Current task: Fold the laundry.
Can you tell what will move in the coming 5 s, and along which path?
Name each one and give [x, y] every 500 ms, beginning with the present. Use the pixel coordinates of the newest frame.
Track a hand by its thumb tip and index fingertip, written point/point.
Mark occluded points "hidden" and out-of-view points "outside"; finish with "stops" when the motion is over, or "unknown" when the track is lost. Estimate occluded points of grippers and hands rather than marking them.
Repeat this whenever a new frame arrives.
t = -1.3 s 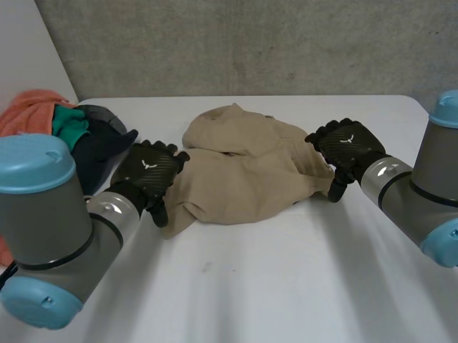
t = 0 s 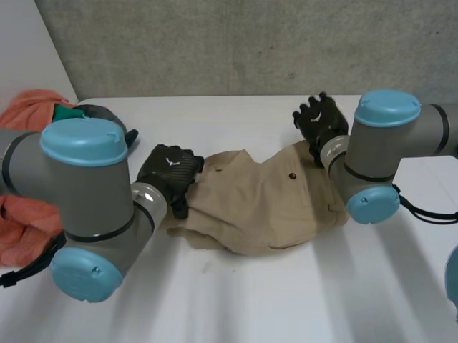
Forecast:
khaki shorts: [258, 202] [256, 201] [260, 197] [245, 137] [229, 108] [212, 187] [212, 198] [211, 209] [229, 236] [239, 156] [237, 116]
left black-gloved robot hand: [182, 216]/[200, 168] [166, 240]/[187, 189] [175, 280]/[203, 228] outside outside [146, 111]/[152, 50] [147, 203]/[161, 148] [148, 294]/[169, 247] [148, 326]/[168, 288] [127, 143]/[143, 122] [125, 83]/[142, 63]
right black-gloved robot hand: [318, 164]/[296, 116] [349, 211]/[322, 154] [318, 242]/[295, 198] outside outside [318, 114]/[312, 55] [317, 168]/[302, 123] [316, 222]/[292, 191] [351, 273]/[319, 247] [360, 156]/[333, 122] [339, 111]/[318, 75]

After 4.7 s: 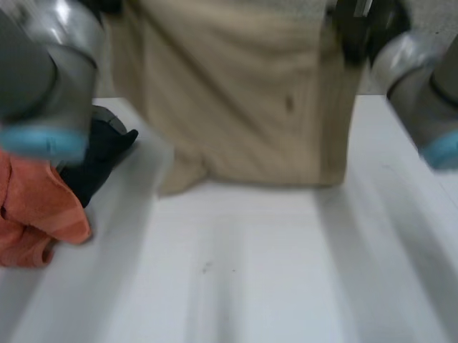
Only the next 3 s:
khaki shorts: [238, 91] [237, 133] [238, 184] [240, 253] [235, 248] [232, 244] [229, 239]
left black-gloved robot hand: [113, 11]/[127, 0] [134, 131]/[152, 104] [144, 245]/[174, 201] [133, 291]/[189, 234] [180, 187]/[204, 159] [160, 184]/[179, 164] [123, 200]/[151, 154]
right black-gloved robot hand: [350, 61]/[329, 20] [331, 144]/[310, 111] [323, 227]/[299, 202] [349, 294]/[317, 273] [335, 288]/[306, 265] [335, 290]/[306, 266] [329, 271]/[302, 245]

